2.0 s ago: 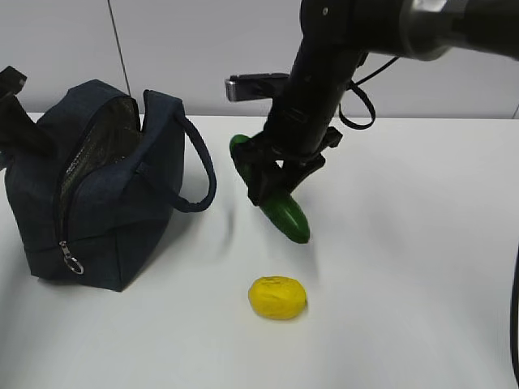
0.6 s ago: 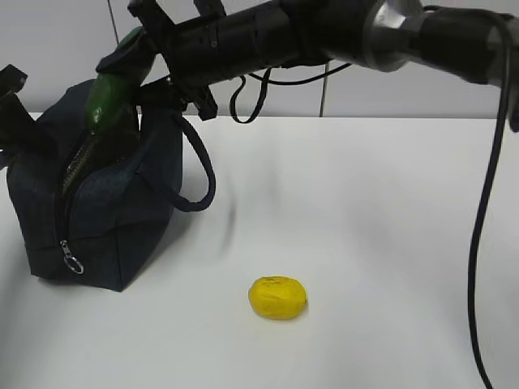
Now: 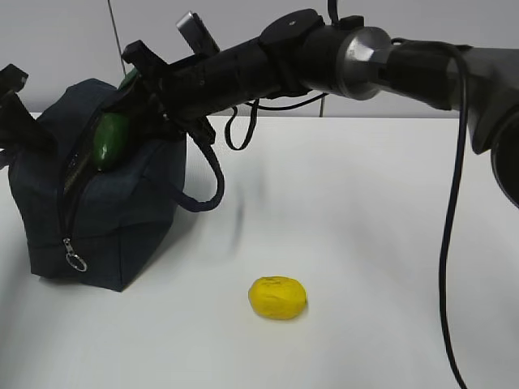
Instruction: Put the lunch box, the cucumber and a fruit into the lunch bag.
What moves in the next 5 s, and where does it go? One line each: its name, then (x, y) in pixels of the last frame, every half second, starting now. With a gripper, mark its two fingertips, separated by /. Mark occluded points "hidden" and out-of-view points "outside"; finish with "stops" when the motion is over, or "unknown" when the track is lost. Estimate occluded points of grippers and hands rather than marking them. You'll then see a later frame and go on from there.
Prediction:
green cucumber: (118, 122) (122, 133) (122, 144) (114, 157) hidden hidden hidden hidden hidden hidden hidden
robot's right gripper: (111, 108)/(133, 129) (110, 115)/(138, 139) (104, 118)/(137, 146) (87, 125)/(122, 152) (118, 112)/(156, 121) (165, 88)/(203, 81) (220, 139)/(254, 121) (260, 220)/(284, 191) (259, 239)/(281, 209) (263, 266)/(282, 235) (265, 299)/(282, 268)

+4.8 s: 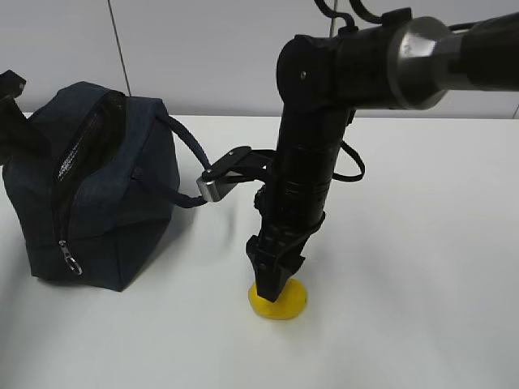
yellow lemon: (277, 297) (276, 299) (270, 306) (273, 305) (265, 282) (264, 230) (183, 149) (130, 110) (117, 109) (87, 184) (75, 213)
robot's left gripper: (43, 149)/(44, 149) (43, 149)/(44, 149) (43, 150)/(43, 149) (42, 150)/(43, 149) (42, 150)/(43, 149) (44, 149)/(45, 148) (57, 145)/(58, 145) (62, 141)/(63, 140) stops
robot's right gripper: (268, 290)/(286, 258) (260, 303)/(275, 271) (264, 319)/(278, 287) (269, 320)/(279, 296) (256, 295)/(269, 275) (258, 242)/(277, 224) (173, 164)/(201, 156) (106, 75)/(138, 86) (100, 103)/(127, 118) (95, 97)/(133, 118) (95, 79)/(129, 102)

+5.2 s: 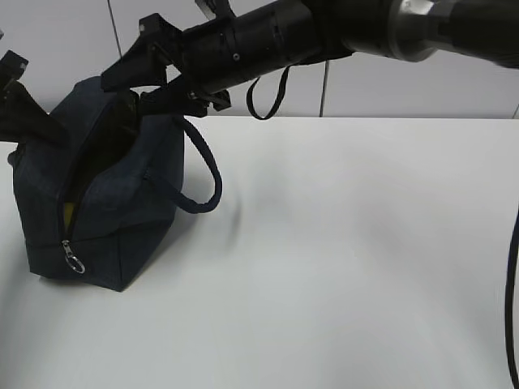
yellow lemon: (75, 214) (75, 214) (75, 214) (75, 214) (82, 214) (128, 222) hidden hidden hidden hidden hidden
navy lunch bag: (99, 185) (99, 185) (99, 185) (99, 185) (103, 184) (135, 186) (193, 168) (237, 164) (262, 159) (270, 157) (271, 161)
robot's left gripper: (63, 141)/(63, 140) (62, 141)/(63, 140) (62, 141)/(63, 141) (63, 141)/(63, 140) (64, 138)/(65, 137) (116, 134)/(117, 134) (170, 120)/(171, 120) (211, 122)/(212, 121) (235, 118)/(236, 117) (241, 108)/(241, 107) (242, 124)/(243, 123)
robot's right gripper: (109, 85)/(140, 106) (155, 124)/(189, 135) (142, 129)/(177, 139) (144, 146)/(177, 156) (157, 154)/(159, 155) (192, 156)/(193, 156) (243, 114)/(243, 114) (285, 118)/(285, 118) (315, 121)/(315, 121) (322, 118)/(323, 118) (324, 118)/(324, 118)

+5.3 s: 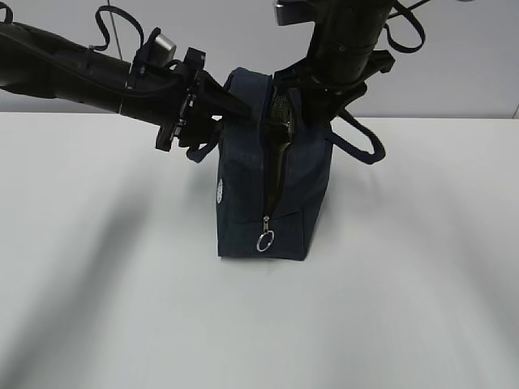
robot's left gripper: (238, 133)/(249, 114) (218, 126)/(227, 104) (200, 104)/(210, 81) (151, 101)/(165, 90) (87, 95)/(105, 91) (81, 84)/(98, 79) (82, 72)/(99, 67) (117, 86)/(136, 81) (106, 91)/(126, 86) (104, 91)/(124, 87) (99, 93)/(119, 89)
robot's right gripper: (308, 120)/(326, 116) (295, 102)/(327, 95) (301, 53)/(336, 48) (306, 12)/(343, 9) outside (371, 51)/(416, 39) (412, 190)/(452, 168) (406, 262)/(441, 235) (344, 292)/(375, 259) (287, 277)/(319, 256) (257, 269)/(288, 252)

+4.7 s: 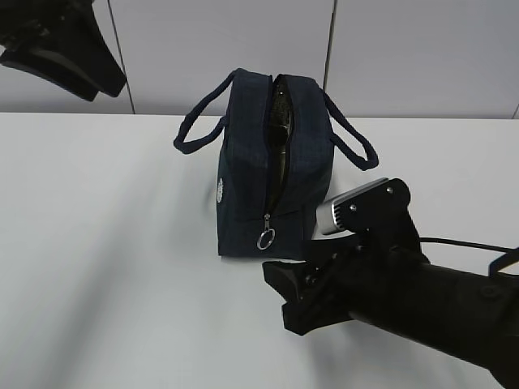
robot's right gripper: (270, 271)/(302, 253) (249, 268)/(280, 252) (249, 249)/(281, 237) (249, 251)/(280, 243) (245, 241)/(277, 236) (248, 255)/(280, 250) (246, 247)/(277, 243) (246, 245)/(277, 241) (251, 245)/(273, 241) (254, 244)/(269, 242) (257, 244)/(266, 242)

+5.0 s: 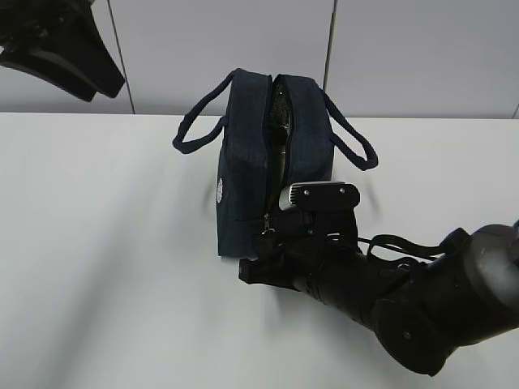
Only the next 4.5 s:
robot's right gripper: (257, 244)/(266, 242) (263, 251)/(263, 251) (254, 253)/(271, 250) (245, 254)/(278, 243) (244, 243)/(276, 231) (243, 236)/(271, 226) (247, 237)/(269, 229) (252, 239)/(266, 233) (250, 246)/(273, 238) (243, 243)/(269, 235)

